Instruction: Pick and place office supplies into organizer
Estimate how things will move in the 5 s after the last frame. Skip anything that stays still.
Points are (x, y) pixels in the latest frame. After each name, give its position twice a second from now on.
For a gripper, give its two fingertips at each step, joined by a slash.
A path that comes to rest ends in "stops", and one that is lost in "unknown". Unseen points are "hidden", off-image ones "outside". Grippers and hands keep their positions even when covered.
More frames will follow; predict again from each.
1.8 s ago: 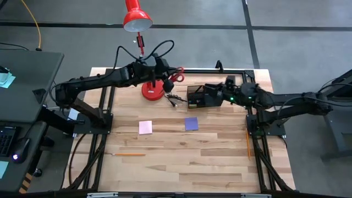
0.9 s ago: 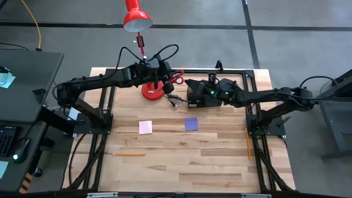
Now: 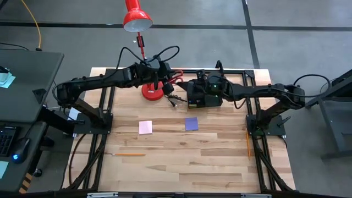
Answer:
red-handled scissors: (173, 79) (188, 77) (197, 76) (200, 80) (194, 84) (193, 85) (195, 86) (197, 87) stops
robot's left gripper: (175, 72)/(175, 72) (171, 73)/(173, 78) (167, 82)/(168, 85) (162, 81)/(163, 84) (162, 81)/(163, 84) (162, 81)/(164, 84) (162, 81)/(164, 84) (162, 80)/(163, 83) (163, 81)/(164, 84) (162, 94)/(162, 97) (149, 125)/(148, 129)
robot's right gripper: (177, 84)/(177, 84) (191, 80)/(191, 80) (203, 80)/(203, 80) (205, 83)/(205, 83) (197, 87)/(197, 86) (198, 87)/(198, 86) (199, 87)/(199, 87) (198, 89)/(200, 87) (193, 87)/(196, 85) (193, 87)/(195, 84) (197, 103)/(199, 100)

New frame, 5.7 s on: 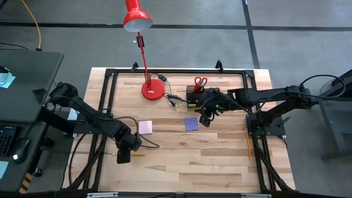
orange pencil: (129, 155) (129, 155) (129, 156) (126, 161) (127, 161) (129, 160) (129, 160) (129, 160) (130, 159) (133, 158) (134, 150)
robot's left gripper: (126, 151)/(126, 154) (120, 152)/(120, 156) (120, 155)/(120, 158) (124, 158)/(124, 159) (142, 156)/(143, 159) (136, 159)/(138, 162) (132, 156)/(133, 159) (130, 158)/(131, 161) (133, 157)/(134, 160) (139, 155)/(139, 155) (143, 152)/(143, 152)

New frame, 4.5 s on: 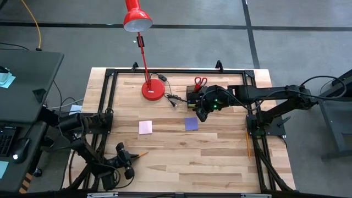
orange pencil: (133, 158) (134, 151) (133, 146) (132, 141) (131, 141) (131, 141) (131, 141) (131, 141) (131, 141) (136, 143) (137, 142)
robot's left gripper: (139, 155)/(139, 155) (142, 152)/(142, 152) (132, 143)/(133, 144) (126, 140)/(128, 144) (128, 141)/(130, 145) (121, 142)/(121, 146) (117, 142)/(117, 144) (117, 142)/(117, 146) (117, 143)/(117, 145) (123, 146)/(123, 147) (125, 146)/(125, 148)

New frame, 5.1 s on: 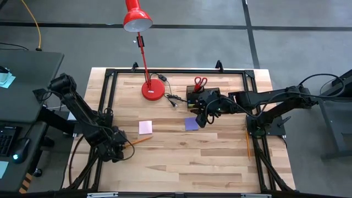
orange pencil: (137, 142) (137, 142) (137, 142) (137, 144) (137, 146) (138, 146) (140, 146) (142, 151) (158, 175) (167, 188) (167, 188)
robot's left gripper: (125, 145)/(125, 148) (135, 135)/(136, 139) (136, 138)/(137, 142) (135, 143)/(136, 147) (132, 148)/(132, 151) (134, 146)/(135, 147) (138, 146)/(138, 146) (139, 152)/(139, 152) (153, 159)/(153, 159) (159, 160)/(159, 160) (154, 168)/(153, 171)
robot's right gripper: (191, 111)/(192, 107) (188, 117)/(190, 113) (187, 121)/(188, 118) (187, 122)/(189, 119) (186, 119)/(188, 116) (186, 115)/(188, 112) (186, 115)/(188, 111) (186, 120)/(187, 117) (181, 133)/(182, 130) (189, 139)/(190, 136) (192, 133)/(193, 129)

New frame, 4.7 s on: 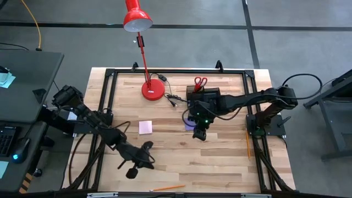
orange pencil: (167, 188) (167, 188) (168, 188) (168, 188) (168, 188) (170, 184) (178, 171) (187, 158) (190, 155) stops
robot's left gripper: (154, 169)/(154, 169) (155, 172)/(153, 177) (163, 183)/(162, 188) (165, 186)/(164, 191) (162, 185)/(161, 189) (167, 172)/(166, 176) (175, 160)/(175, 161) (181, 153)/(181, 154) (192, 153)/(192, 156) (194, 158)/(194, 164) (167, 149)/(166, 153)
robot's right gripper: (193, 137)/(194, 133) (192, 131)/(193, 127) (204, 132)/(205, 127) (214, 131)/(214, 126) (214, 131)/(214, 126) (216, 130)/(216, 126) (218, 122)/(219, 118) (220, 116)/(221, 112) (225, 116)/(226, 111) (228, 111)/(230, 107) (225, 104)/(228, 101)

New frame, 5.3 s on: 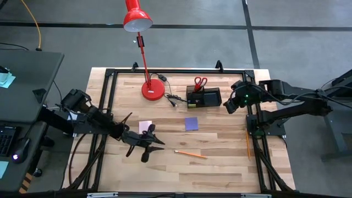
orange pencil: (191, 154) (191, 154) (191, 154) (191, 154) (190, 155) (189, 158) (189, 160) (190, 162) (192, 163) (194, 162) (196, 157)
robot's left gripper: (165, 145)/(164, 149) (167, 147)/(166, 151) (177, 149)/(175, 155) (180, 151)/(179, 157) (180, 150)/(178, 154) (179, 154)/(179, 154) (178, 158)/(178, 158) (180, 151)/(180, 151) (180, 155)/(180, 156) (181, 155)/(180, 155) (182, 151)/(182, 151)
robot's right gripper: (223, 104)/(227, 102) (217, 106)/(220, 104) (213, 111)/(216, 109) (212, 115)/(216, 112) (212, 115)/(215, 113) (212, 116)/(216, 113) (209, 120)/(212, 117) (203, 130)/(206, 127) (197, 152)/(200, 148) (193, 161)/(195, 157) (189, 162)/(192, 159)

